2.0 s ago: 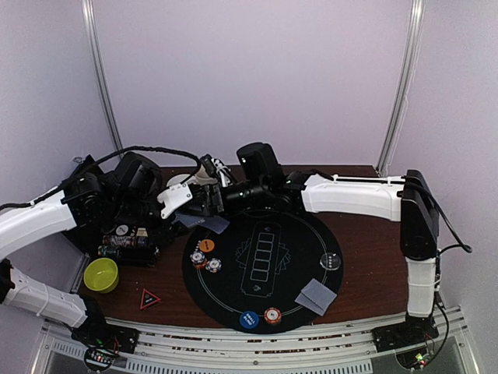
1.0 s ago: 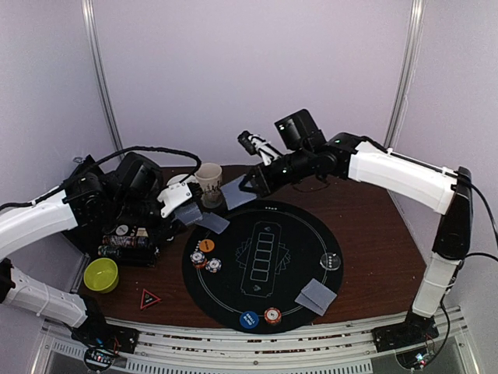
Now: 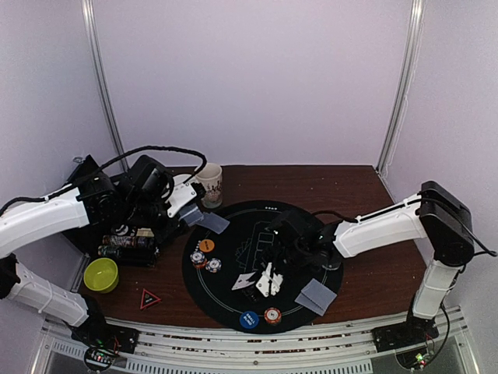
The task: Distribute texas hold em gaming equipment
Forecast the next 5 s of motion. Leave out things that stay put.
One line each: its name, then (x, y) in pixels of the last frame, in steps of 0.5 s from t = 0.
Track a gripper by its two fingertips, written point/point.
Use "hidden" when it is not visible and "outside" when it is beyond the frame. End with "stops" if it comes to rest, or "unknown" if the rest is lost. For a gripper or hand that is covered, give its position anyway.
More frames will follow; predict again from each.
three of diamonds card: (247, 280) (254, 284) stops
ten of diamonds card: hidden hidden hidden hidden hidden hidden (196, 212) (197, 211) (201, 209) (230, 190) hidden
right gripper: (246, 284)/(246, 290) (257, 284)/(260, 300) (258, 258)/(261, 272) (233, 202)/(235, 209) (205, 178)/(209, 185) (195, 190)/(199, 199) (191, 195)/(195, 204) (191, 201)/(194, 209) (201, 203)/(203, 208) (234, 187)/(236, 190) (252, 220)/(254, 223)

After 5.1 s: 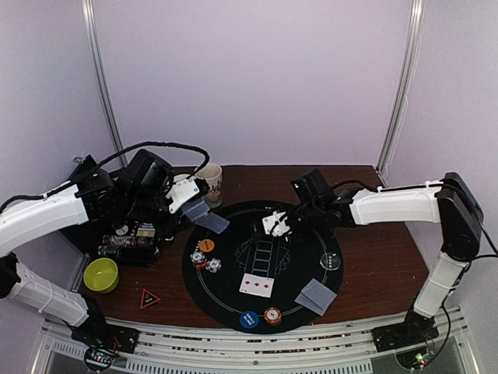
ten of diamonds card: hidden (253, 259) (258, 263) (262, 266) stops
right gripper: (253, 228)/(254, 231) (254, 257)/(256, 263) (256, 231)/(259, 236) (258, 205)/(262, 209) (260, 211)/(264, 216) (260, 237)/(263, 240) (266, 255)/(270, 257) (271, 259)/(275, 261) (276, 264)/(280, 266) (243, 230)/(248, 233) (207, 192)/(213, 197)

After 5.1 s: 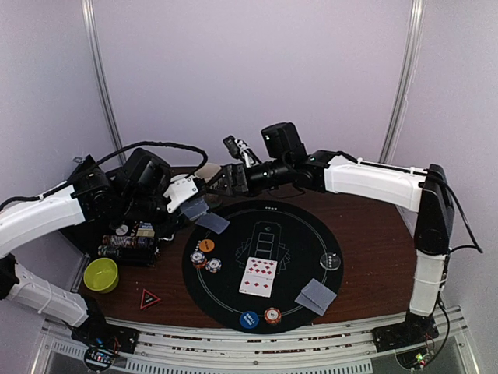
ace of diamonds card: hidden (195, 208) (213, 198) hidden hidden (248, 238) (256, 245) (261, 251) stops
right gripper: (202, 187)/(209, 192) (196, 197)/(200, 203) (217, 190)/(219, 195) (237, 201)/(238, 205) (246, 231)/(248, 234) (251, 236)/(253, 242) (259, 240)/(259, 255) (272, 243)/(274, 258) (257, 225)/(262, 231) (239, 236)/(244, 239) (242, 248)/(246, 250)

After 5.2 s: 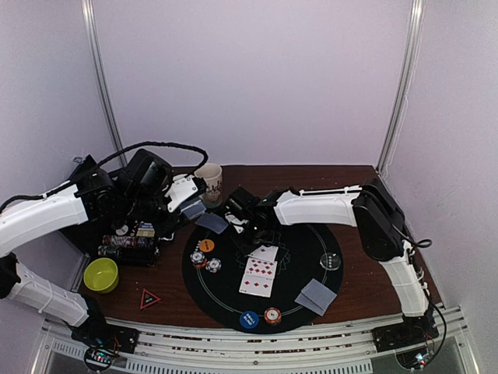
blue-backed playing card: hidden hidden hidden hidden (203, 204) (243, 189) (266, 204) (263, 229) (264, 233) stops
right gripper: (243, 252)/(247, 254) (225, 222)/(231, 225) (208, 192)/(215, 196) (194, 195)/(200, 202) (204, 195)/(207, 200) (253, 185)/(254, 189) (275, 202)/(275, 206) (272, 228)/(272, 232) (249, 222)/(252, 229) (219, 211)/(223, 218) (194, 202)/(198, 208)

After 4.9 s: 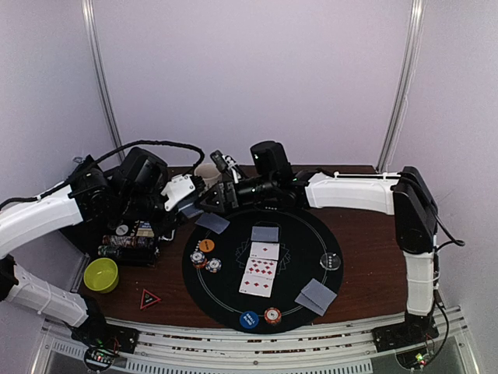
deck of blue-backed cards: (190, 207) (190, 208) (190, 207) (190, 206) (188, 206) (188, 206) (188, 206) (188, 206) (188, 206) (188, 209) (187, 238)
blue-backed playing card: (191, 209) (192, 209) (209, 199) (270, 191) (265, 214) (266, 217) stops
left gripper: (195, 196)/(183, 219) (195, 196)/(183, 219) (195, 196)/(183, 219) (195, 196)/(183, 219) (195, 195)/(181, 218) (195, 195)/(181, 218) (195, 195)/(181, 218) (195, 195)/(181, 218) (195, 195)/(181, 218) (194, 198)/(182, 222) (193, 228)/(182, 252)
right gripper: (194, 202)/(198, 208) (194, 202)/(197, 207) (217, 189)/(219, 193) (277, 188)/(278, 191) (273, 212)/(275, 215) (275, 214)/(277, 218) (278, 213)/(283, 220) (272, 210)/(278, 217) (250, 225)/(254, 228) (251, 230)/(255, 231) (258, 214)/(262, 216)

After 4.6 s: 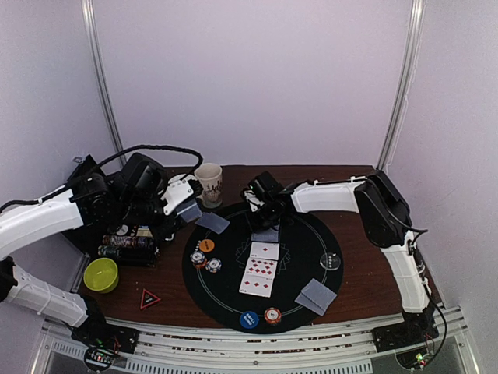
deck of blue-backed cards: (188, 211) (187, 244) (186, 277) (185, 298) hidden hidden (172, 302) stops
left gripper: (194, 200)/(182, 224) (193, 234)/(182, 258) (193, 268)/(183, 293) (190, 290)/(181, 316) (184, 291)/(176, 318) (185, 290)/(177, 322) (193, 262)/(186, 292) (151, 190)/(153, 215) (129, 186)/(133, 206) (133, 220)/(134, 235) (135, 216)/(135, 231)
right gripper: (251, 230)/(255, 231) (260, 211)/(264, 213) (270, 191)/(273, 195) (277, 179)/(280, 183) (281, 179)/(282, 183) (279, 179)/(283, 184) (300, 165)/(309, 173) (357, 176)/(360, 190) (380, 196)/(379, 215) (377, 207)/(375, 230) (370, 203)/(370, 226)

